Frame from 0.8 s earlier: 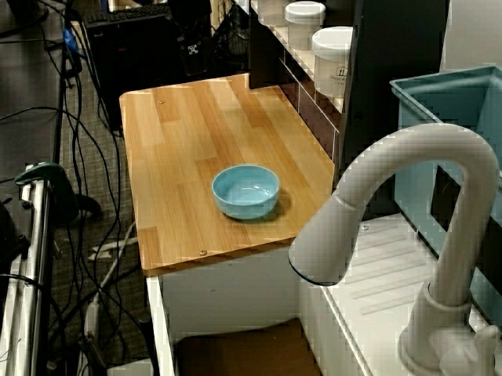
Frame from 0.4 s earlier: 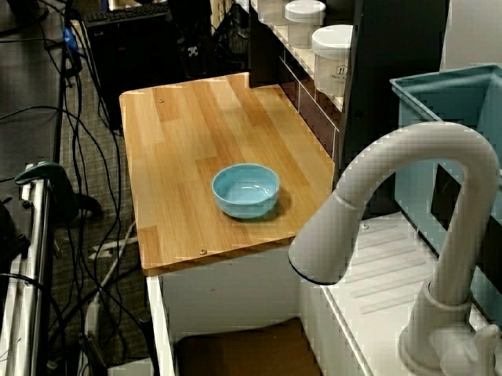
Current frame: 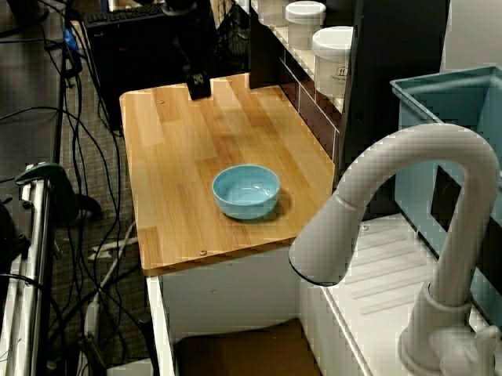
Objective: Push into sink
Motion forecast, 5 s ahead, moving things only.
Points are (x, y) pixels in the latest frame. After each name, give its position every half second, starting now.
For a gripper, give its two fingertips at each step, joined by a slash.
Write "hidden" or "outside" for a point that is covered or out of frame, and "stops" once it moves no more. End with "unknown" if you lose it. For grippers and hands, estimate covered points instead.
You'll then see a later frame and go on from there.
light blue bowl: (246, 192) (246, 192) (246, 192) (246, 192) (246, 192) (245, 193) (244, 197) (248, 204) (253, 208) stops
black robot gripper: (201, 98)/(210, 78) (222, 111)/(228, 87) (228, 131)/(233, 107) (230, 145)/(235, 121) (231, 155)/(236, 130) (232, 164)/(238, 140) (233, 174)/(239, 150) (223, 183)/(231, 159) (212, 179)/(222, 156) (222, 165)/(230, 141) (249, 168)/(257, 143)

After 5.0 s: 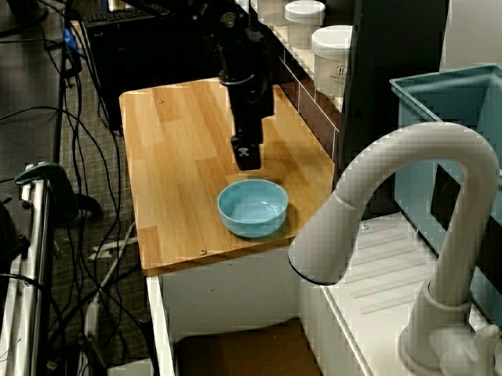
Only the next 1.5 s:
light blue bowl: (253, 208) (252, 211) (249, 224) (253, 259)
black robot gripper: (249, 168)/(257, 143) (262, 182)/(270, 156) (251, 201)/(263, 177) (235, 219)/(248, 193)

